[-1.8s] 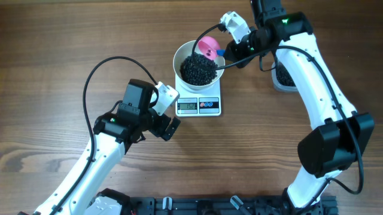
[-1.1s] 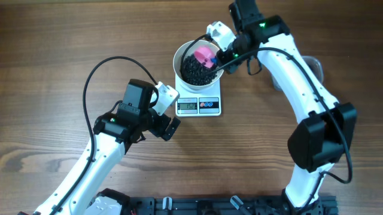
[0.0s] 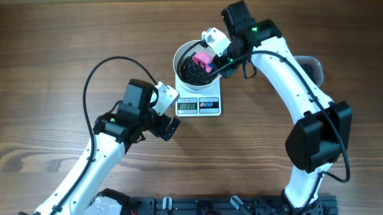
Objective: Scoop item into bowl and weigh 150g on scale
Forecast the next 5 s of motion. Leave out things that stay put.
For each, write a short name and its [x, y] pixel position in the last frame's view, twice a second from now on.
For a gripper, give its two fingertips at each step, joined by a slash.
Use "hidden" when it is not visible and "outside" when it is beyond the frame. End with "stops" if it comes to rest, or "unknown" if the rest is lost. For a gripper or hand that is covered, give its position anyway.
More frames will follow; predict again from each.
pink scoop with blue handle: [206, 63] [203, 64] [204, 59] [203, 57] [209, 55] [209, 54] [207, 54] [206, 54] [207, 52] [208, 51] [245, 42]
robot's right gripper: [216, 68]/[217, 67] [212, 70]/[213, 69] [216, 64]/[217, 63] [216, 62]/[217, 61] [222, 59]/[223, 58] [219, 59]/[220, 58] [218, 59]/[219, 58] [215, 61]/[216, 60] [221, 57]/[222, 56] [220, 57]/[221, 56] [225, 51]/[226, 50]

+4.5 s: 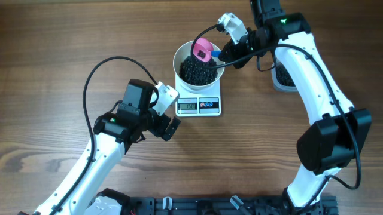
pink scoop with blue handle: [208, 51] [245, 42] [282, 33] [302, 43] [310, 65] [301, 70] [301, 81] stops
robot's right gripper: [220, 57]/[221, 56] [225, 51]/[226, 50] [287, 34]/[288, 34] [319, 63]/[320, 64] [316, 67]/[317, 67] [296, 71]/[298, 72] [293, 74]/[308, 89] [306, 73]/[325, 88] [326, 65]/[358, 82] [347, 48]/outside [342, 70]/outside

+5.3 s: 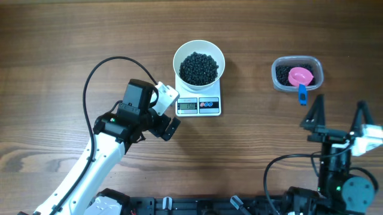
robot's left gripper: [156, 104]/[179, 122] [156, 104]/[179, 122] [156, 104]/[179, 122] [156, 104]/[179, 122] [156, 104]/[178, 122] [125, 96]/[157, 107] [111, 107]/[145, 114] [111, 112]/[143, 117] stops
robot's right gripper: [319, 95]/[359, 101] [297, 102]/[332, 106] [289, 107]/[321, 111] stops

